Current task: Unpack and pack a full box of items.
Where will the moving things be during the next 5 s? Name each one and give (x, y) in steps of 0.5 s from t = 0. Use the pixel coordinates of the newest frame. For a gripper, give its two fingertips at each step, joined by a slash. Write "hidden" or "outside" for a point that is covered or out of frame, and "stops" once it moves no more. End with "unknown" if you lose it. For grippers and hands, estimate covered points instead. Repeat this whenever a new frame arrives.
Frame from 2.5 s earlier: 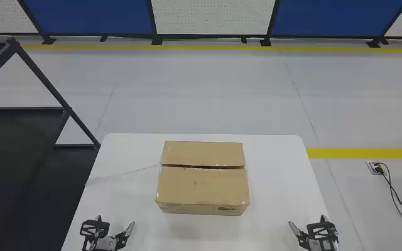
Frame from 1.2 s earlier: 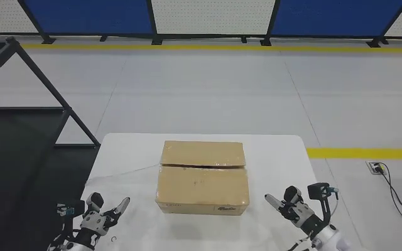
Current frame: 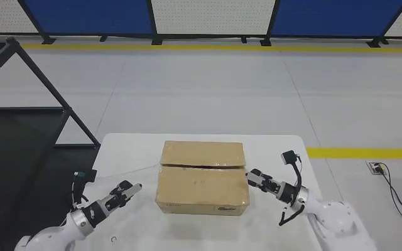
cardboard box: (203, 178) (203, 181) (202, 185) (202, 187) (202, 187) (202, 187) (202, 187) (202, 187) (202, 185) (202, 184) (202, 181)
robot's right gripper: (247, 175)/(250, 175) (257, 190)/(246, 182) (256, 234)/(246, 211) outside/(243, 231) outside/(241, 222) (243, 168)/(243, 175) (239, 167)/(241, 179) (238, 148)/(237, 168) (232, 123)/(231, 144) (233, 121)/(232, 143) (232, 104)/(231, 129)

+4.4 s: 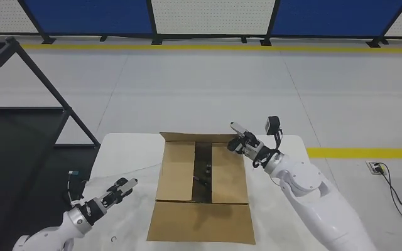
robot's left gripper: (128, 183)/(136, 181) (128, 183)/(136, 181) (128, 183)/(136, 181) (128, 183)/(136, 181) (122, 184)/(131, 183) (114, 186)/(125, 185) (118, 187)/(130, 187) (128, 188)/(149, 196) (126, 185)/(147, 192) (133, 184)/(155, 191) (147, 188)/(173, 202)
robot's right gripper: (232, 123)/(231, 144) (234, 104)/(231, 129) (224, 110)/(228, 135) (224, 104)/(223, 129) (201, 138)/(206, 156) (189, 156)/(202, 174) (188, 145)/(192, 170) (175, 129)/(175, 158) (191, 140)/(201, 161) (186, 141)/(191, 166) (177, 136)/(179, 163)

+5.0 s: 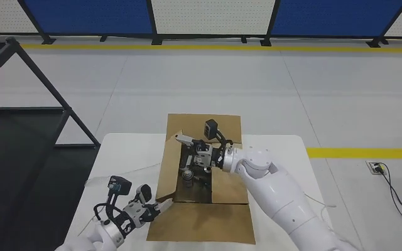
robot's left gripper: (147, 188)/(173, 202) (147, 185)/(178, 197) (138, 182)/(164, 186) (118, 187)/(142, 183) (110, 195)/(135, 186) (111, 199)/(137, 191) (101, 192)/(127, 184) (82, 175)/(110, 172) (125, 156)/(145, 174) (184, 157)/(207, 174) (190, 165)/(212, 176)
robot's right gripper: (177, 136)/(179, 163) (169, 141)/(170, 167) (169, 146)/(170, 169) (204, 123)/(195, 146) (213, 122)/(202, 145) (213, 123)/(203, 146) (213, 124)/(202, 147) (213, 129)/(206, 151) (243, 134)/(228, 151) (275, 137)/(255, 152) (278, 141)/(256, 154)

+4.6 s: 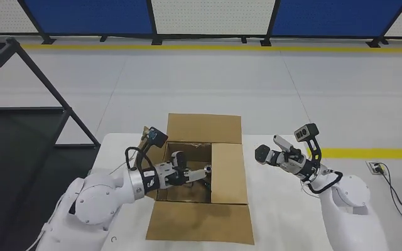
cardboard box: (197, 178) (197, 178) (197, 178) (199, 178) (202, 178) stops
robot's left gripper: (184, 157)/(206, 174) (195, 169)/(216, 177) (212, 178)/(235, 182) (233, 159)/(256, 166) (260, 162)/(288, 174) (264, 160)/(291, 170) (263, 159)/(289, 168) (211, 133)/(232, 144) (128, 139)/(143, 144) (121, 139)/(133, 141) (60, 158)/(60, 147)
robot's right gripper: (275, 137)/(255, 152) (289, 142)/(263, 154) (322, 163)/(284, 168) (333, 184)/(289, 181) (332, 209)/(292, 199) (300, 197)/(279, 198) (292, 193)/(278, 196) (289, 175)/(280, 183) (281, 173)/(278, 184) (275, 180)/(276, 191) (264, 178)/(268, 185)

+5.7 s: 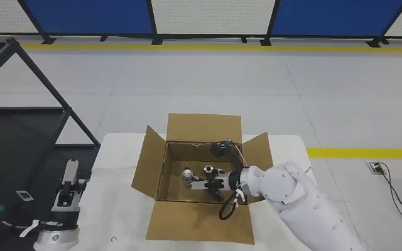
small spray can: (188, 178) (188, 178) (188, 178) (188, 178) (190, 173) (192, 165) (196, 159) (214, 153) (274, 137) (284, 153) (293, 170)
robot's left gripper: (80, 168)/(72, 161) (80, 168)/(72, 161) (78, 173)/(70, 164) (78, 174)/(68, 165) (80, 172)/(71, 163) (86, 171)/(77, 161) (99, 167)/(94, 156) (100, 167)/(95, 157) (96, 160)/(91, 148) (96, 156)/(89, 143) (96, 156)/(89, 143)
robot's right gripper: (191, 186)/(216, 176) (190, 187)/(215, 177) (182, 185)/(207, 167) (177, 185)/(203, 164) (182, 179)/(193, 171) (179, 162)/(186, 156) (196, 160)/(205, 153) (197, 159)/(206, 151) (288, 137)/(300, 135) (306, 172)/(317, 173) (300, 179)/(311, 180)

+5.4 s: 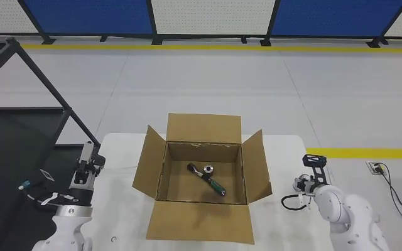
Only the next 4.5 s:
robot's left gripper: (96, 156)/(89, 143) (96, 156)/(89, 143) (96, 159)/(88, 146) (91, 168)/(80, 155) (97, 170)/(88, 157) (98, 171)/(89, 159) (91, 175)/(80, 163) (90, 174)/(78, 163) (90, 174)/(78, 162) (94, 173)/(84, 161)
robot's right gripper: (298, 180)/(310, 182) (293, 170)/(328, 175) (255, 152)/(299, 134) (205, 174)/(237, 149) (196, 180)/(227, 157) (193, 181)/(222, 161) (194, 178)/(220, 160) (201, 174)/(218, 164) (206, 173)/(213, 169) (203, 167)/(209, 163)

